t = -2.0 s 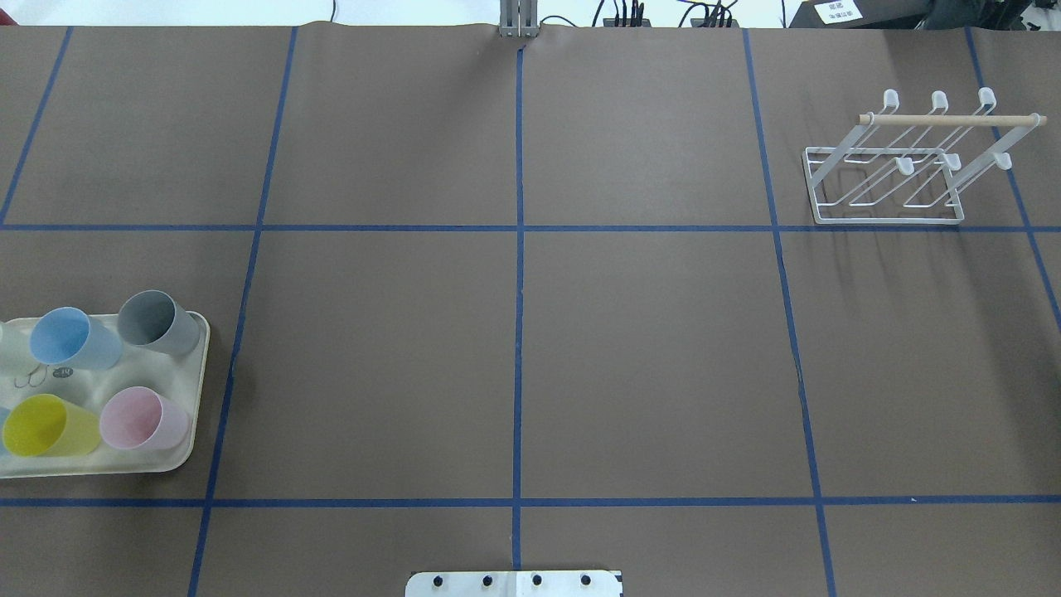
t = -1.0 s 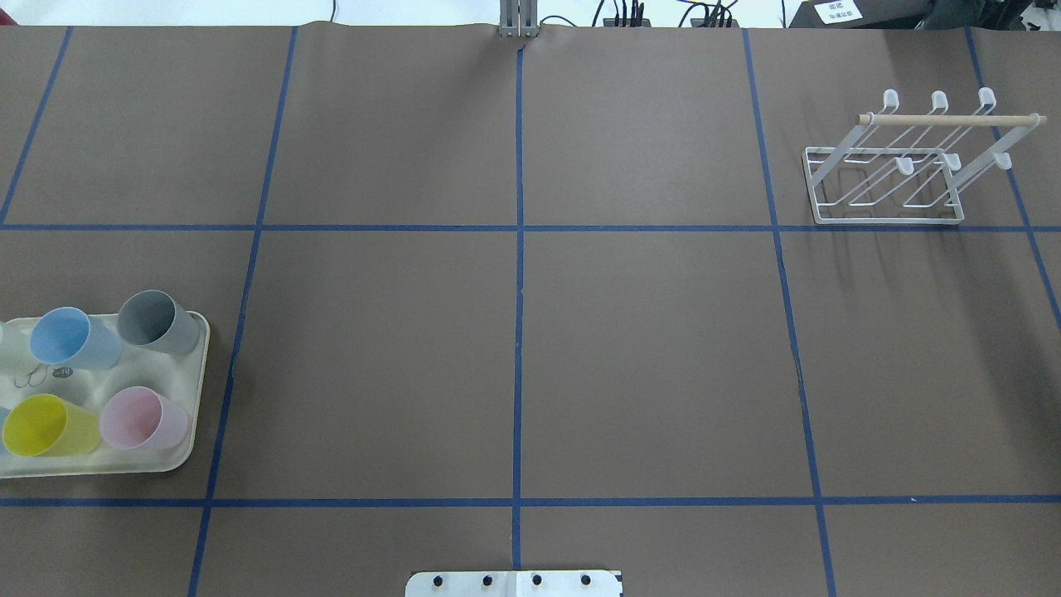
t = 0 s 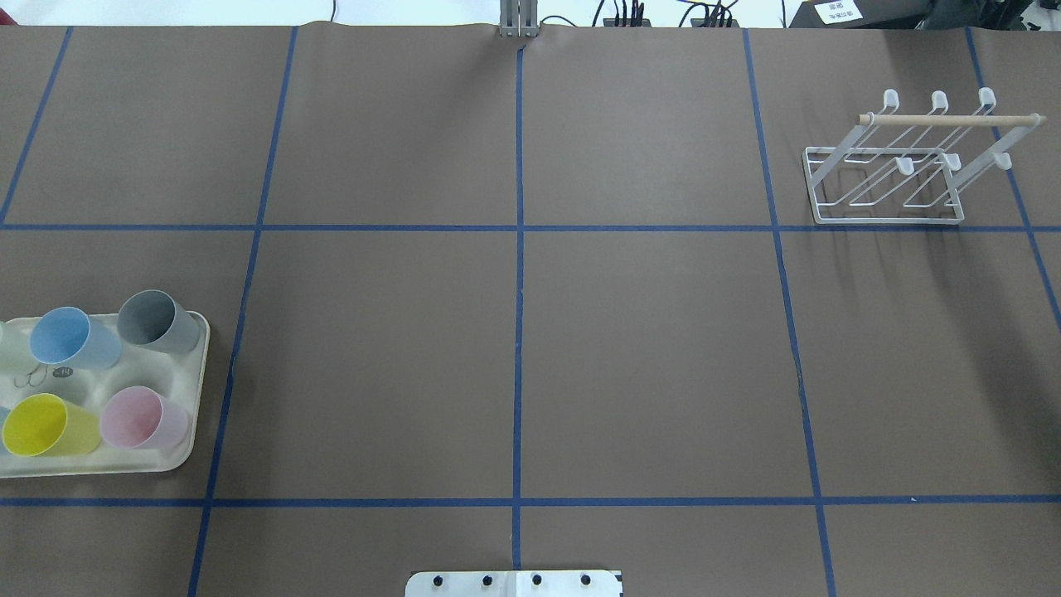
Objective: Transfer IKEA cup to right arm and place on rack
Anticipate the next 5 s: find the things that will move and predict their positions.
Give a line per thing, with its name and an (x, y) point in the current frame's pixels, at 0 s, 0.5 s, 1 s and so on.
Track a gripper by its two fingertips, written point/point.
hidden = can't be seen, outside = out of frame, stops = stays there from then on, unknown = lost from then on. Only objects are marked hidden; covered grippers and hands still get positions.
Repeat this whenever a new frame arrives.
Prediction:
robot's right gripper: outside outside outside outside outside outside outside outside outside outside (1051, 137)/outside

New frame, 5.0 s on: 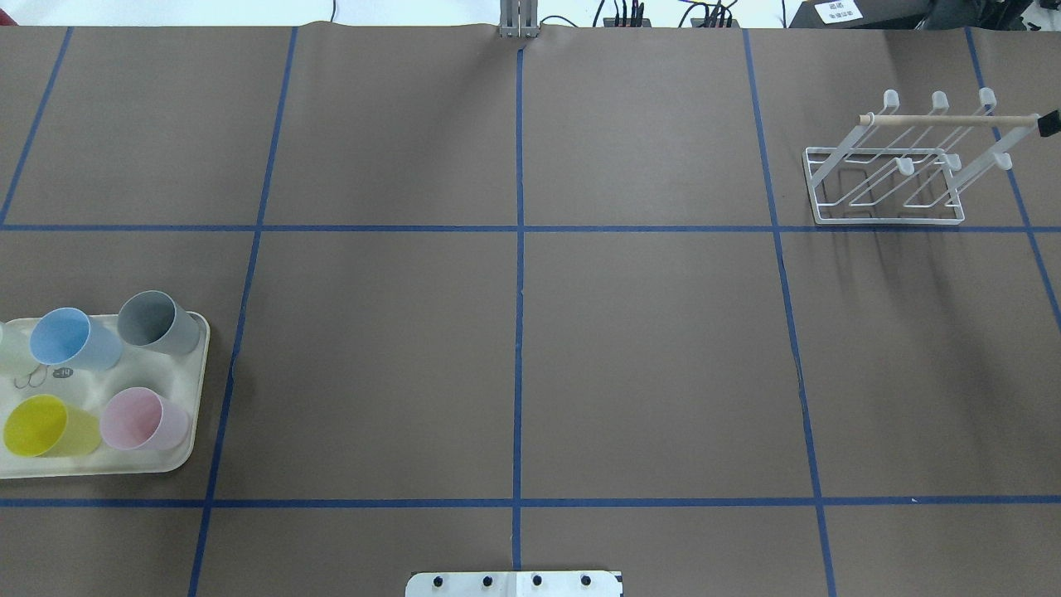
light blue cup: hidden hidden (71, 75) (221, 56) (342, 42) (370, 42) (389, 32) (398, 35) (407, 38) (418, 49) (428, 56)
robot's left gripper: outside outside (40, 100)/(41, 98) (284, 83)/(285, 81) (331, 83)/(331, 80) (367, 85)/(367, 82) (387, 72)/(386, 70) (399, 79)/(398, 77) (406, 81)/(405, 78) (414, 93)/(413, 90) (425, 99)/(424, 96)
robot's right gripper: (1041, 132)/outside (893, 90)/(958, 93) (721, 66)/(779, 92) (620, 40)/(666, 92) (560, 24)/(594, 93) (466, 40)/(501, 115) (445, 32)/(478, 113) (443, 26)/(473, 108) (445, 22)/(473, 106) stops

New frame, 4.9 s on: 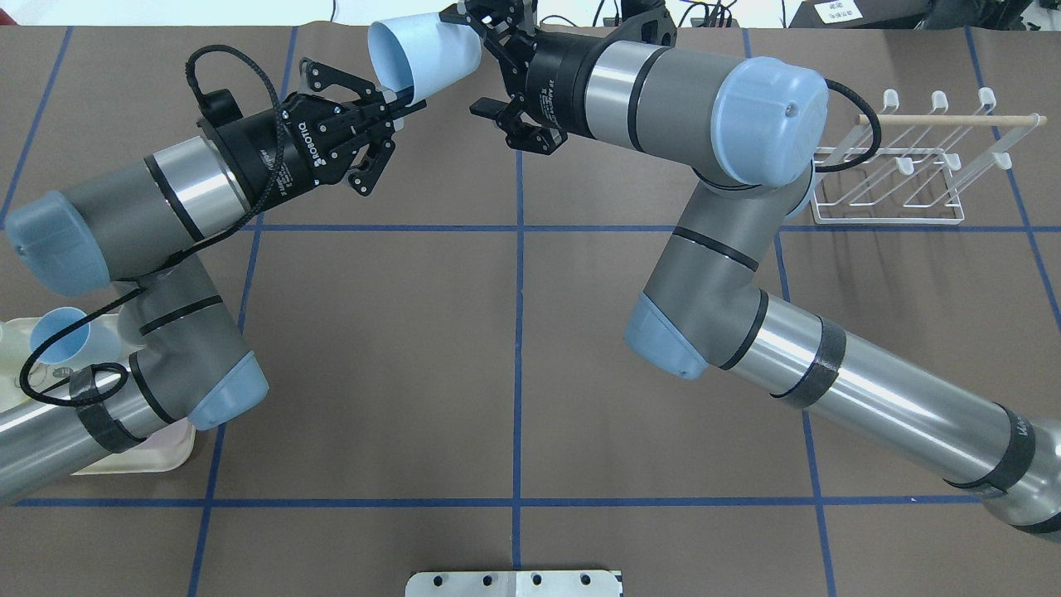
light blue cup: (424, 55) (442, 62) (450, 68) (455, 76) (503, 47) (627, 39) (811, 56) (1005, 85) (1054, 144) hidden hidden
robot's left gripper: (422, 97)/(421, 95) (440, 105)/(440, 103) (446, 109)/(446, 106) (450, 131)/(436, 83) (428, 157)/(403, 71) (373, 157)/(368, 81) (240, 117)/(255, 48) (85, 107)/(116, 58) (37, 113)/(75, 73) (35, 121)/(73, 81) (34, 127)/(73, 88)
robot's right gripper: (447, 18)/(474, 103) (447, 18)/(474, 103) (447, 25)/(472, 100) (451, 31)/(472, 93) outside/(519, 59) outside/(643, 28) (794, 17)/(836, 38) (982, 58)/(1041, 60) outside outside (1055, 126)/outside

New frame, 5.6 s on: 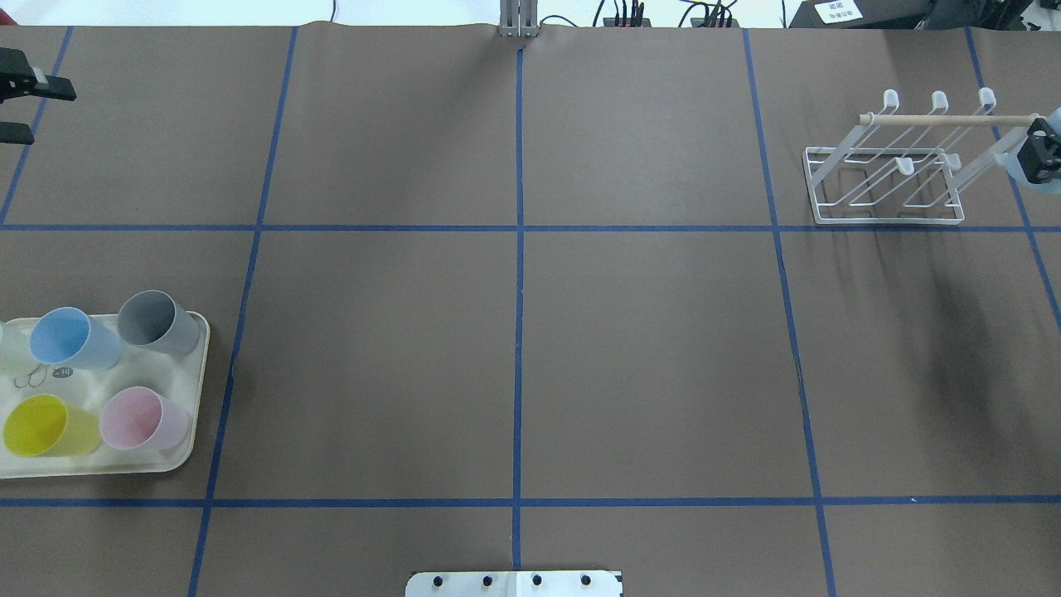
light blue cup: (1041, 151) (1039, 146) (1036, 141) (1034, 136) (1017, 151) (980, 177) stops
robot's left gripper: (33, 133)/(72, 93) (33, 134)/(72, 95) (33, 135)/(72, 95) (33, 135)/(72, 96) (33, 135)/(72, 96) (33, 136)/(72, 96) (15, 156)/(58, 124) outside/(23, 213) outside/(2, 354) outside outside
robot's right gripper: (1036, 124)/outside (1014, 110)/outside (1012, 112)/outside (1013, 117)/outside (1008, 120)/outside (1000, 116)/outside (989, 108)/(1059, 114) (971, 123)/(1024, 143) (961, 145)/(1010, 166) (935, 148)/(979, 169) (891, 121)/(924, 155)

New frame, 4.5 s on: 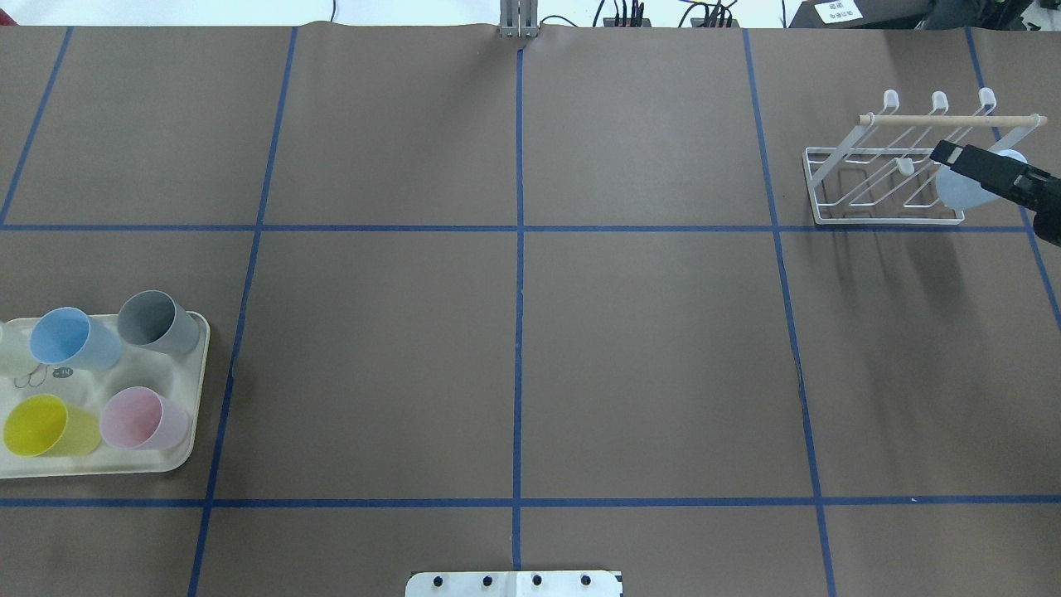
yellow cup: (51, 426) (51, 426) (51, 426) (51, 426) (51, 426) (48, 429) (17, 443) (12, 390) (46, 266) (147, 136) (273, 80)
robot's left gripper: outside outside outside/(13, 415) outside/(36, 422) outside/(46, 423) (16, 434)/(28, 432) outside outside (4, 277)/(6, 276) (120, 154)/(121, 152) (265, 105)/(266, 103)
robot's right gripper: (937, 149)/(982, 170) (894, 123)/(928, 156) (874, 112)/(903, 152) (871, 114)/(900, 154) (870, 115)/(899, 155) (869, 117)/(898, 156) (869, 118)/(897, 157) (864, 116)/(892, 156) (853, 113)/(880, 154) (799, 88)/(819, 138) (744, 68)/(758, 128)

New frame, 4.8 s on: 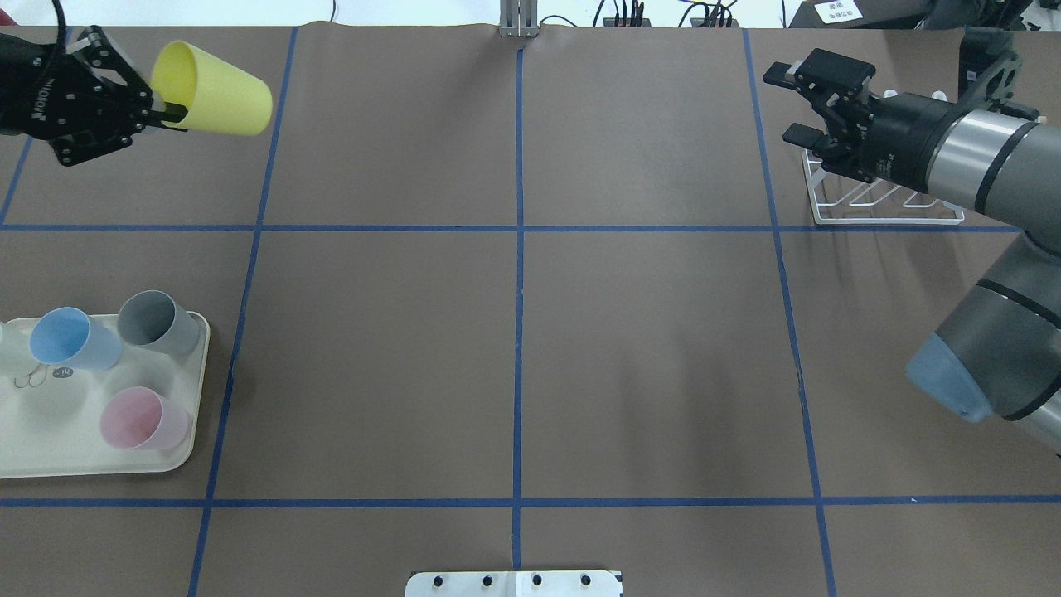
yellow cup: (211, 90) (337, 70) (443, 58) (487, 61) (500, 66) (515, 77) (531, 86) (543, 91) (556, 94) (564, 96) (566, 99)
robot's left gripper: (192, 121)/(193, 119) (331, 100)/(331, 97) (452, 103)/(451, 100) (483, 104)/(482, 102) (496, 108)/(495, 106) (509, 121)/(508, 119) (527, 126)/(527, 123) (539, 128)/(539, 126) (548, 136)/(548, 133) (562, 136)/(561, 134) (559, 133)/(558, 126)
robot's right gripper: (767, 75)/(785, 130) (719, 61)/(730, 127) (683, 42)/(688, 117) (642, 40)/(647, 121) (579, 46)/(590, 127) (570, 41)/(580, 123) (561, 38)/(571, 119) (560, 38)/(570, 120) (560, 38)/(570, 120) (560, 40)/(571, 120) (556, 50)/(564, 110)

